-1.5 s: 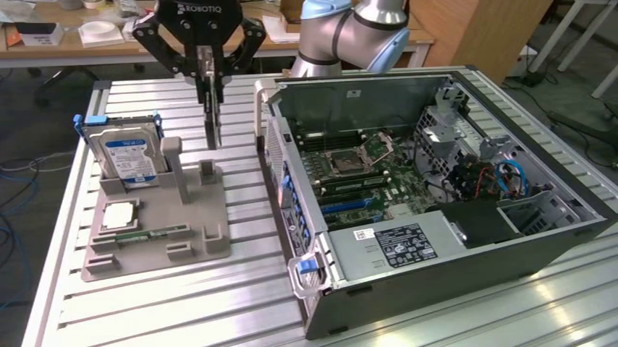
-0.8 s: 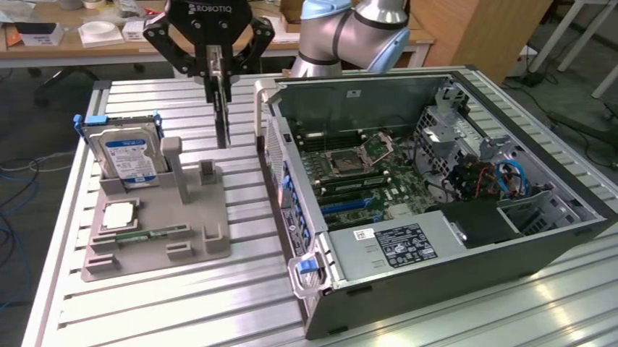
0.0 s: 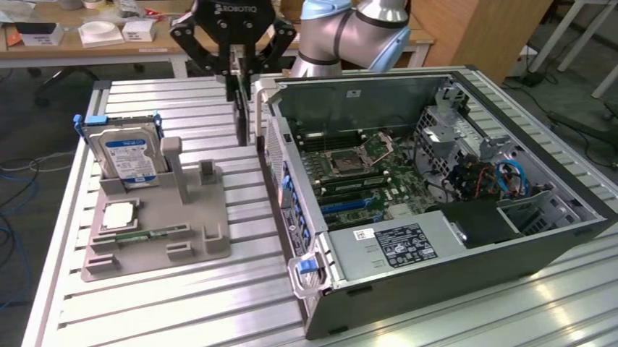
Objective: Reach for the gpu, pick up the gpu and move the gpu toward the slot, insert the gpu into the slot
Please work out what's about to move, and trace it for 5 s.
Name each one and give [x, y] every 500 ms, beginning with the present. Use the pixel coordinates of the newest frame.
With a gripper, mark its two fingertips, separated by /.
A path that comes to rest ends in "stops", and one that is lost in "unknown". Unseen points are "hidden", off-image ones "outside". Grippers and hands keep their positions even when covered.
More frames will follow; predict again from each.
graphics card: [241, 101] [257, 100] [272, 99] [287, 98] [302, 97] [315, 96] [329, 95] [344, 93] [357, 92] [370, 91] [380, 91]
gripper: [243, 101]/[230, 101] [260, 99]/[247, 100] [277, 98]/[264, 98] [291, 97]/[279, 97] [303, 96]/[291, 96] [318, 94]/[307, 95] [332, 93]/[321, 94] [347, 92]/[336, 93] [360, 91]/[350, 92] [371, 90]/[361, 91] [383, 89]/[373, 90]

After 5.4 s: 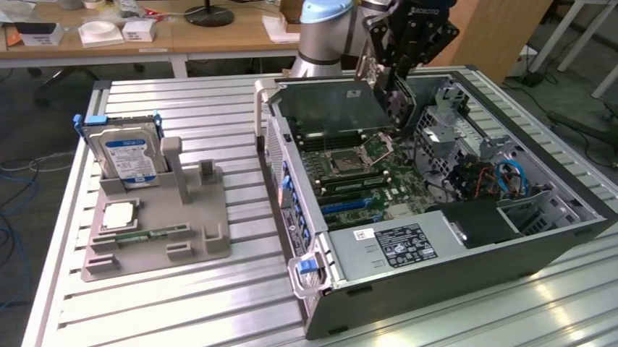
gripper: [393, 89]/[383, 89] [402, 88]/[392, 88] stops

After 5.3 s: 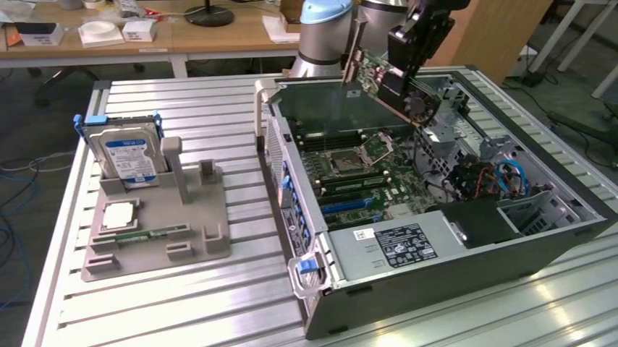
gripper: [401, 88]/[395, 91] [401, 88]/[396, 92] [400, 88]/[396, 93] [400, 89]/[397, 93] [400, 89]/[397, 94] [399, 89]/[398, 95] [399, 90]/[399, 95] [399, 90]/[399, 96] [398, 91]/[400, 97] [398, 91]/[401, 97] [402, 94]/[406, 100]

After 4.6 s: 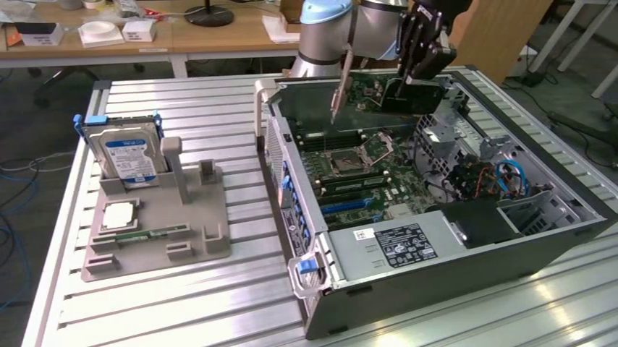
graphics card: [391, 93] [392, 96] [393, 97] [393, 99] [394, 102] [394, 105] [393, 108] [390, 113] [386, 117] [383, 120] [381, 123]
gripper: [398, 92]/[401, 98] [402, 93]/[406, 100] [402, 94]/[406, 101] [402, 96]/[406, 103] [402, 98]/[407, 104] [402, 101]/[407, 108] [403, 103]/[408, 110] [400, 108]/[405, 115] [393, 112]/[398, 119] [391, 115]/[396, 122] [389, 119]/[394, 126]

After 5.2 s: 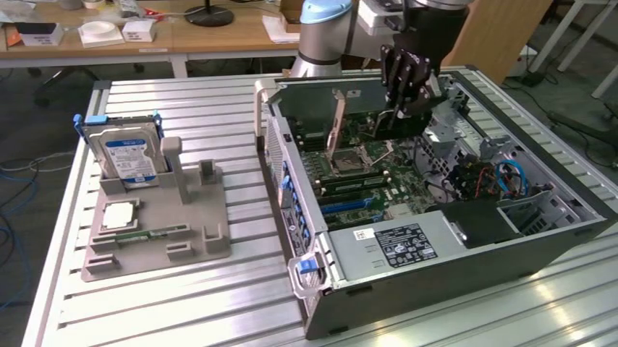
graphics card: [380, 125] [379, 129] [377, 133] [375, 139] [373, 144] [372, 148] [369, 153] [367, 157] [365, 160] [365, 164] [363, 168]
gripper: [389, 121]/[394, 128] [387, 125]/[392, 132] [386, 129]/[390, 136] [384, 134]/[389, 141] [384, 139]/[389, 146] [383, 143]/[387, 151] [379, 148]/[383, 156] [377, 153]/[381, 160] [375, 157]/[379, 164] [376, 162]/[380, 170] [374, 166]/[378, 173]

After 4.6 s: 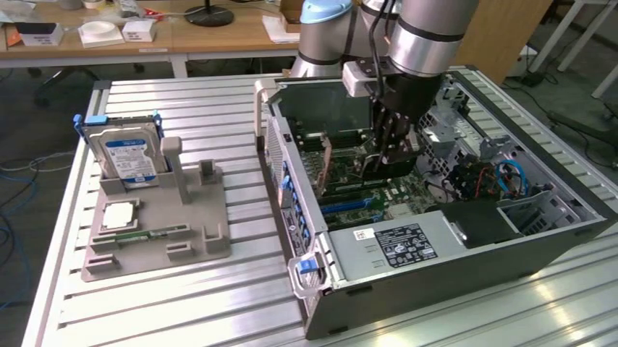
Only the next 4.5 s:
graphics card: [365, 165] [362, 168] [359, 172] [356, 176] [353, 179] [350, 182] [348, 184] [347, 186] stops
gripper: [376, 163]/[380, 171] [373, 167]/[377, 174] [371, 170]/[375, 178] [367, 175]/[371, 182] [363, 178]/[366, 186] [361, 181]/[365, 189] [358, 183]/[361, 191] [357, 185]/[360, 192] stops

